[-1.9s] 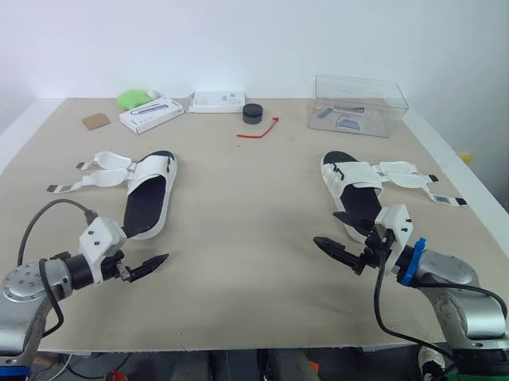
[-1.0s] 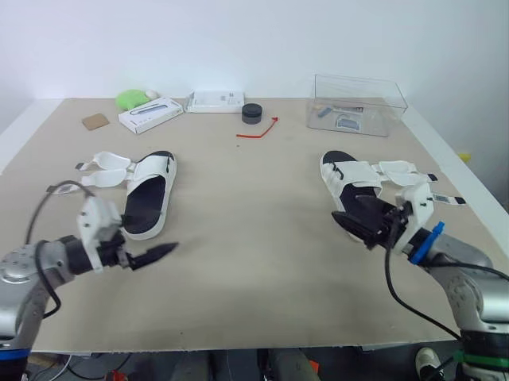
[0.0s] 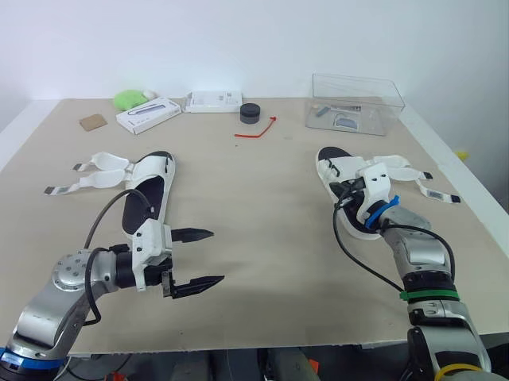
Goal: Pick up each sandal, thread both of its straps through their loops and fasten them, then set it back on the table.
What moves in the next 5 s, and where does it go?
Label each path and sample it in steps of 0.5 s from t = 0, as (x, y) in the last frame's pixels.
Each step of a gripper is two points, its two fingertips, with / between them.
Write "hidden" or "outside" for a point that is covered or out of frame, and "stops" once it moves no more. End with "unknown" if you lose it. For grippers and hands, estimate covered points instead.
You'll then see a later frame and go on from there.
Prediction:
white sandal with black footbed: (354, 187) (267, 249) (262, 254) (258, 252) (257, 245) stops
left gripper: (214, 233)/(225, 276) (201, 232)/(210, 275) (199, 231)/(209, 274) (196, 230)/(206, 272) (196, 229)/(205, 270) (206, 245)/(210, 252) (209, 255)/(210, 252) stops
right gripper: (335, 183)/(329, 184) (281, 267)/(278, 273) (275, 274)/(271, 280) (268, 274)/(265, 279) (270, 259)/(267, 282) (278, 213)/(279, 238) (262, 207)/(264, 212) (248, 188)/(243, 179) (244, 171)/(237, 154) (242, 166)/(238, 159) (244, 180)/(242, 176)

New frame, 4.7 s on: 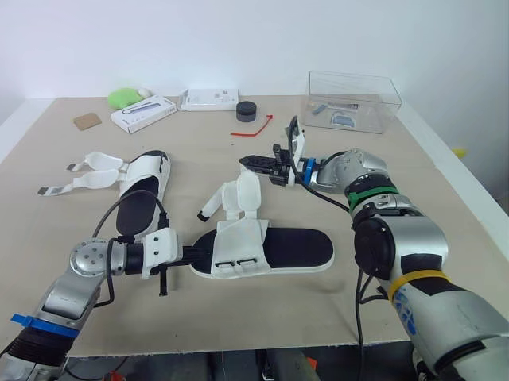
white sandal with black footbed: (258, 246) (255, 244) (252, 243) (250, 240) (252, 235) (252, 235) (252, 235) (253, 234) stops
left gripper: (210, 256)/(211, 253) (209, 250)/(210, 247) (209, 244)/(210, 241) (209, 240)/(209, 236) (210, 242)/(210, 239) (211, 242)/(212, 239) stops
right gripper: (241, 164)/(239, 160) (245, 190)/(244, 186) (250, 217)/(249, 212) (251, 231)/(251, 227) (244, 202)/(242, 199) (247, 225)/(246, 221) (253, 221)/(261, 232) (252, 196)/(266, 224) (233, 201)/(222, 211) (231, 208)/(225, 214) (233, 213)/(229, 214)

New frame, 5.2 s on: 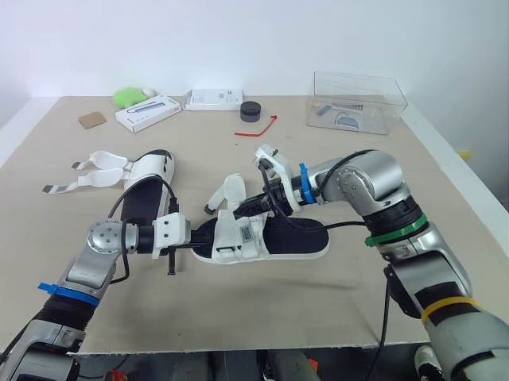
white sandal with black footbed: (257, 235) (258, 237) (258, 237) (259, 239) (261, 240) (262, 241) (262, 240) (263, 239) (264, 239) (265, 240) (266, 244)
right gripper: (235, 214)/(232, 213) (228, 207)/(226, 204) (238, 246)/(235, 250) (266, 251)/(280, 285) (271, 277)/(267, 304) (266, 291)/(258, 307) (255, 261)/(251, 265) (251, 232)/(249, 231) (253, 225)/(251, 223) (253, 225)/(251, 224) (256, 230)/(253, 229)

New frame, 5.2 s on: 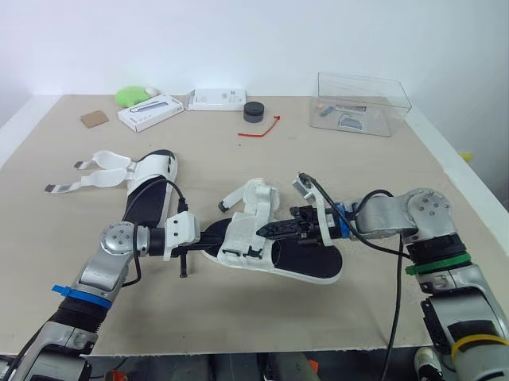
white sandal with black footbed: (267, 246) (269, 249) (269, 250) (270, 250) (270, 250) (270, 253) (269, 252) (264, 248) (262, 232) stops
right gripper: (258, 233)/(255, 233) (253, 236)/(250, 235) (252, 243)/(250, 242) (250, 229)/(247, 228) (254, 233)/(251, 233) (268, 237)/(256, 249) (267, 264)/(259, 283) (258, 260)/(247, 277) (254, 256)/(251, 257) (257, 255)/(254, 257) (252, 271)/(250, 271)

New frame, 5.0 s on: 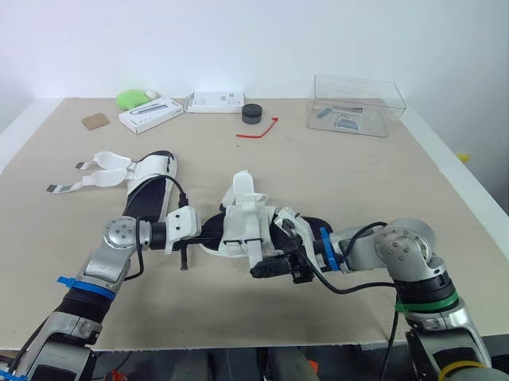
right gripper: (252, 271)/(250, 271) (262, 313)/(260, 315) (266, 317)/(263, 321) (263, 234)/(271, 283) (262, 278)/(245, 263) (255, 291)/(240, 273) (248, 287)/(246, 284) (246, 282)/(243, 279) (244, 273)/(237, 263) (258, 290)/(239, 257) (249, 287)/(237, 267)

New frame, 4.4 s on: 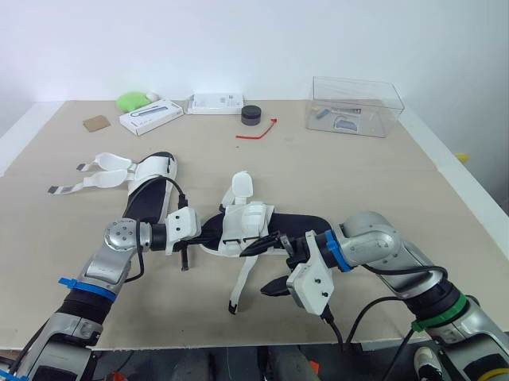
right gripper: (260, 291)/(239, 255) (251, 287)/(238, 265) (242, 284)/(236, 275) (228, 240)/(226, 240) (236, 199)/(233, 201) (245, 184)/(241, 189) (246, 174)/(240, 182) (247, 164)/(238, 175) (256, 177)/(247, 186) (265, 189)/(257, 198) (259, 167)/(240, 179)

